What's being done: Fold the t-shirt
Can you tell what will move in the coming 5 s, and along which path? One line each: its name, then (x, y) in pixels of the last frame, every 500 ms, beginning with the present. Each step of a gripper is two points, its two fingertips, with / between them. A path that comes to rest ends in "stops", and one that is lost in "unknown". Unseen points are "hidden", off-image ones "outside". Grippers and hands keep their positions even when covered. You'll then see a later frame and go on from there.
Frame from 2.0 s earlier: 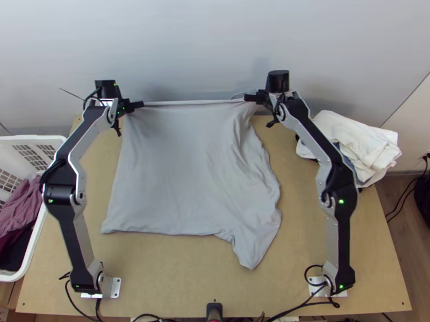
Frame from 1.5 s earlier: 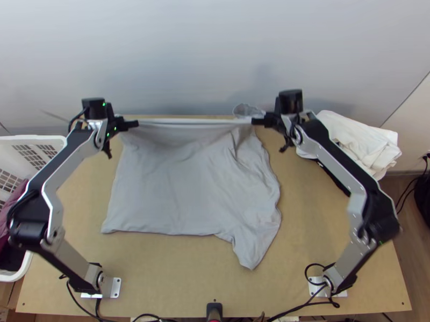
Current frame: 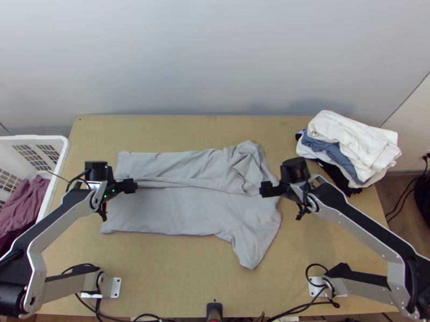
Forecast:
robot's left gripper: (111, 186)/(131, 183) (96, 196)/(118, 192) (107, 179)/(126, 173) (116, 182)/(125, 179) (105, 196)/(119, 193) (95, 215)/(117, 212) (100, 228)/(118, 227) (110, 222)/(110, 222) (110, 220)/(110, 220) (110, 221)/(110, 221) (109, 216)/(109, 216)
robot's right gripper: (262, 184)/(284, 181) (269, 185)/(293, 182) (272, 187)/(296, 185) (274, 187)/(298, 186) (275, 187)/(299, 186) (275, 188)/(299, 186) (272, 197)/(297, 194) (259, 237)/(280, 228) (253, 266)/(268, 246) (247, 257)/(255, 245) (250, 227)/(250, 227)

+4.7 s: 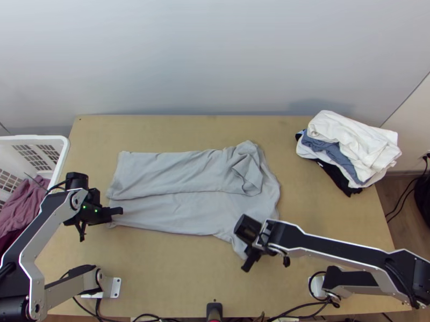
light grey t-shirt: (200, 195) (196, 189) (196, 181) (197, 172) (197, 167) (197, 167) (197, 167) (197, 167) (195, 166) (181, 166) (183, 167)
robot's left gripper: (110, 220)/(110, 220) (107, 206)/(107, 206) (105, 177)/(105, 177) (114, 152)/(114, 151) (107, 154)/(126, 147) (105, 169)/(126, 165) (115, 178)/(131, 175) (124, 175)/(125, 174) (121, 165)/(123, 165) (104, 162)/(106, 161) (106, 150)/(108, 149)
robot's right gripper: (249, 247)/(250, 245) (251, 209)/(251, 209) (255, 163)/(256, 163) (259, 143)/(259, 143) (251, 147)/(269, 143) (245, 140)/(267, 135) (231, 143)/(253, 136) (212, 161)/(233, 155) (212, 170)/(232, 167) (228, 144)/(249, 144) (248, 146)/(270, 148)

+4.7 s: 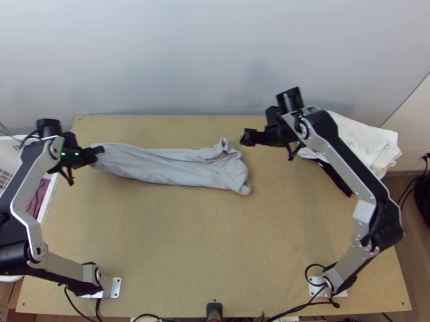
light grey t-shirt: (173, 166) (190, 167) (203, 167) (208, 169) (208, 169) (208, 169) (208, 169) (208, 169) (208, 169) (209, 169) (211, 163)
robot's left gripper: (94, 159)/(96, 159) (132, 147)/(134, 147) (191, 151)/(193, 152) (225, 167)/(229, 169) (220, 147)/(242, 154) (161, 136)/(185, 138) (147, 147)/(170, 147) (139, 154)/(162, 153) (131, 158)/(154, 156) (130, 159)/(153, 157) (128, 161)/(150, 159)
robot's right gripper: (239, 142)/(260, 142) (251, 147)/(272, 149) (259, 145)/(280, 149) (263, 145)/(284, 150) (260, 147)/(282, 150) (215, 164)/(237, 156) (207, 182)/(226, 173) (208, 184)/(222, 165) (211, 194)/(216, 171) (209, 184)/(213, 164) (211, 163)/(212, 160)

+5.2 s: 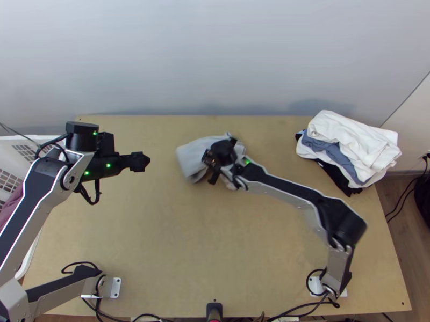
light grey t-shirt: (212, 159) (248, 123) (356, 112) (411, 110) (384, 122) (362, 133) (355, 140) (355, 139) (354, 138) (353, 138) (355, 135)
robot's left gripper: (127, 161)/(150, 159) (125, 166)/(148, 163) (123, 177)/(146, 174) (120, 184)/(142, 181) (107, 185)/(129, 181) (105, 184)/(128, 181) (105, 184)/(128, 181) (108, 185)/(131, 182) (107, 187)/(129, 183) (108, 188)/(130, 184) (109, 185)/(132, 180)
robot's right gripper: (212, 150)/(214, 147) (257, 106)/(260, 104) (388, 75)/(393, 74) outside (383, 112)/(387, 112) (354, 139)/(358, 140) (340, 144)/(366, 147) (363, 112)/(393, 118) (339, 126)/(363, 133) (336, 140)/(359, 145) (351, 115)/(376, 122)

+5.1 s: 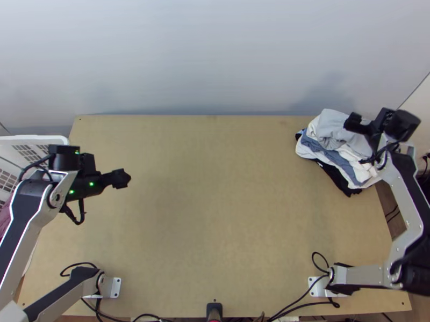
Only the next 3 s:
robot's left gripper: (108, 182)/(131, 177) (84, 167)/(110, 161) (67, 183)/(94, 176) (66, 208)/(93, 201) (71, 201)/(98, 197) stops
robot's right gripper: (352, 111)/(378, 118) (332, 115)/(361, 118) (305, 170)/(334, 165) (301, 194)/(329, 186) (300, 200)/(329, 190) (306, 199)/(335, 193) (316, 197)/(345, 195)

